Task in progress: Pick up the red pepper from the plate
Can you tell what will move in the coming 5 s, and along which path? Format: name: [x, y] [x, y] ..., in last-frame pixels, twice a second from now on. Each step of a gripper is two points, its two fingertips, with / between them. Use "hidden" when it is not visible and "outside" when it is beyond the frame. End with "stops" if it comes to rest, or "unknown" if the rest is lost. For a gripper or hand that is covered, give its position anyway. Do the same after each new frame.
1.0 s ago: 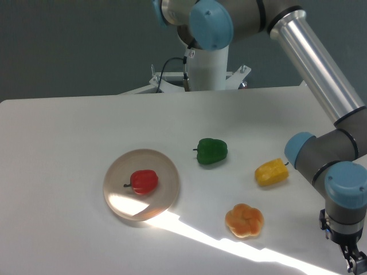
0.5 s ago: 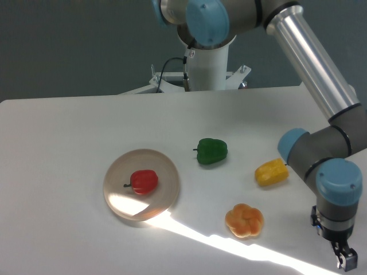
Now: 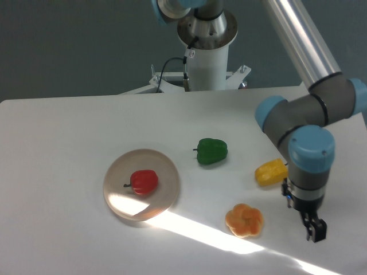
red bell pepper: [144, 182] [144, 182] [144, 182] [144, 182] [144, 182] [144, 182] [144, 182] [144, 183] [152, 185] [178, 190] [227, 196]
robot gripper: [318, 238]/[298, 210] [281, 213]/[261, 187] [226, 188]/[207, 164] [179, 183]/[160, 160] [158, 184]/[140, 161] [154, 187]/[137, 165] [154, 191]/[137, 168] [153, 190]/[138, 171] [161, 191]/[149, 175] [189, 196]/[176, 179] [243, 203]/[230, 186]

